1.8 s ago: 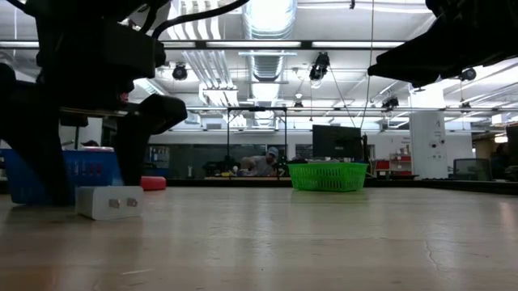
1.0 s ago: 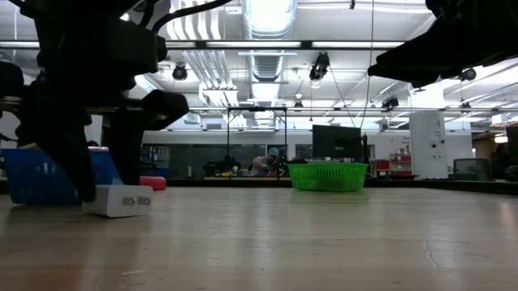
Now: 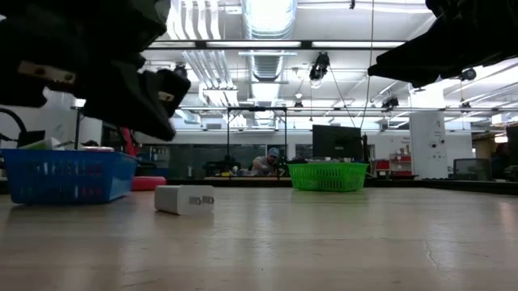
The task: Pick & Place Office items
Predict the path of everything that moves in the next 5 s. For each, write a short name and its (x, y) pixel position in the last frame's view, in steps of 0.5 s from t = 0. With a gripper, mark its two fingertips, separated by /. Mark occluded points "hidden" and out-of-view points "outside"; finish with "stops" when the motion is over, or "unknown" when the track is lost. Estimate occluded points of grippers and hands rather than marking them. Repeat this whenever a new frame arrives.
white plug charger: (185, 200) (185, 200) (185, 200) (185, 200) (191, 198) (197, 196) (210, 171) (230, 84) (240, 32) (245, 18) (248, 17)
robot's left gripper: (171, 137)/(171, 137) (179, 119)/(154, 119) (188, 177)/(143, 185) (198, 200)/(157, 210) (189, 209)/(160, 216) (200, 200)/(171, 205) (212, 183)/(186, 187) (239, 81)/(226, 77) (244, 54)/(239, 49) (249, 36)/(245, 30) (252, 31)/(249, 26)
robot's right gripper: (377, 62)/(369, 72) (377, 63)/(369, 72) (378, 67)/(370, 76) (379, 71)/(371, 80) (378, 71)/(371, 80) (378, 71)/(371, 80) (380, 76)/(373, 84) (379, 69)/(371, 79) (373, 36)/(366, 48) (361, 24)/(357, 37) (312, 63)/(324, 63)

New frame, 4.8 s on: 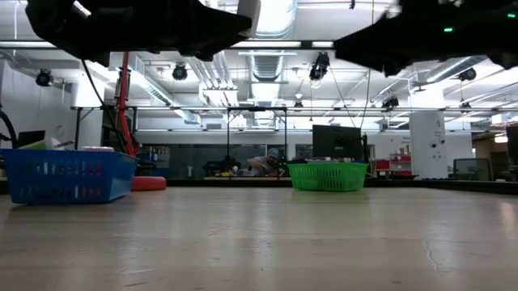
white plug charger: (248, 15) (248, 20) (246, 19) (243, 9) (247, 12) (252, 19) stops
robot's left gripper: (252, 30)/(249, 23) (251, 38)/(248, 33) (251, 36)/(248, 31) (249, 22)/(245, 15) (250, 23)/(247, 16) (258, 36)/(255, 31) stops
robot's right gripper: (334, 46)/(336, 55) (288, 57)/(302, 54) (274, 28)/(288, 35) outside/(299, 21) (269, 5)/(276, 24) outside/(273, 17) outside/(271, 18) (247, 6)/(256, 26) (247, 11)/(256, 29) (249, 15)/(255, 27) (239, 12)/(244, 20)

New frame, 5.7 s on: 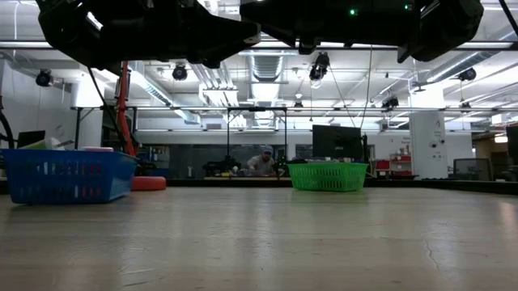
white plug charger: (251, 21) (251, 21) (250, 22) (248, 23) (248, 25) (250, 42) (250, 43) (245, 35) (196, 45) (143, 74) (119, 88)
robot's left gripper: (259, 38)/(257, 32) (259, 37)/(257, 31) (259, 42)/(256, 36) (260, 65)/(254, 47) (242, 106)/(236, 93) (237, 114)/(229, 102) (231, 96)/(224, 87) (193, 68)/(188, 58) (170, 51)/(166, 40) (150, 33)/(150, 22) (138, 31)/(140, 21)
robot's right gripper: (240, 17)/(245, 24) (240, 17)/(245, 25) (240, 19)/(244, 26) (239, 16)/(243, 24) (239, 18)/(244, 25) (241, 38)/(247, 43) (241, 38)/(247, 43) (239, 32)/(244, 38) (177, 40)/(185, 46) (135, 61)/(143, 66) (105, 79)/(113, 85)

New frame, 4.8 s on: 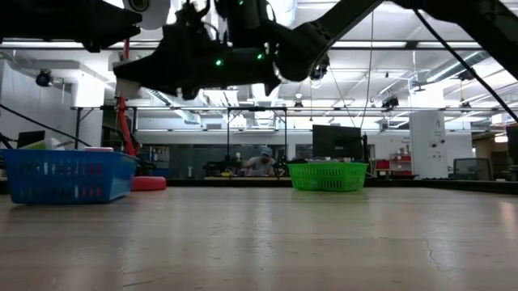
white plug charger: (125, 80) (109, 100) (96, 117) (97, 124) (98, 139) hidden hidden hidden hidden hidden hidden
robot's left gripper: (141, 30)/(142, 19) (139, 35)/(141, 26) (139, 36)/(141, 26) (139, 36)/(141, 26) (139, 36)/(141, 26) (139, 37)/(141, 28) (141, 42)/(141, 33) (142, 42)/(140, 32) (149, 55)/(142, 45) (148, 63)/(135, 51) (135, 70)/(116, 53)
robot's right gripper: (120, 68)/(127, 74) (90, 85)/(98, 91) (86, 104)/(94, 110) (84, 104)/(97, 115) (82, 102)/(98, 114) (79, 69)/(97, 83) (92, 68)/(108, 81) (169, 49)/(178, 61) (260, 36)/(260, 48) (341, 24)/(330, 40) (385, 48)/(368, 63)

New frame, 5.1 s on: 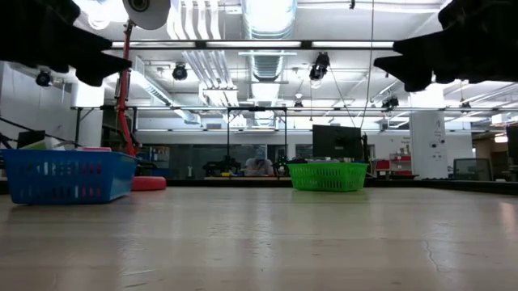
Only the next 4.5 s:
robot's left gripper: (132, 66)/(112, 48) (130, 63)/(111, 46) (132, 67)/(117, 51) (134, 78)/(126, 63) (136, 78)/(134, 64) (136, 82)/(126, 62) (138, 78)/(125, 58) (135, 77)/(114, 57) (134, 76)/(109, 56) (134, 76)/(110, 56)
robot's right gripper: (390, 48)/(373, 64) (401, 66)/(382, 79) (417, 58)/(398, 71) (426, 51)/(408, 63) (416, 57)/(403, 64) (430, 60)/(412, 72) (424, 50)/(407, 60) (422, 58)/(406, 67) (417, 68)/(403, 74) (417, 68)/(403, 74)

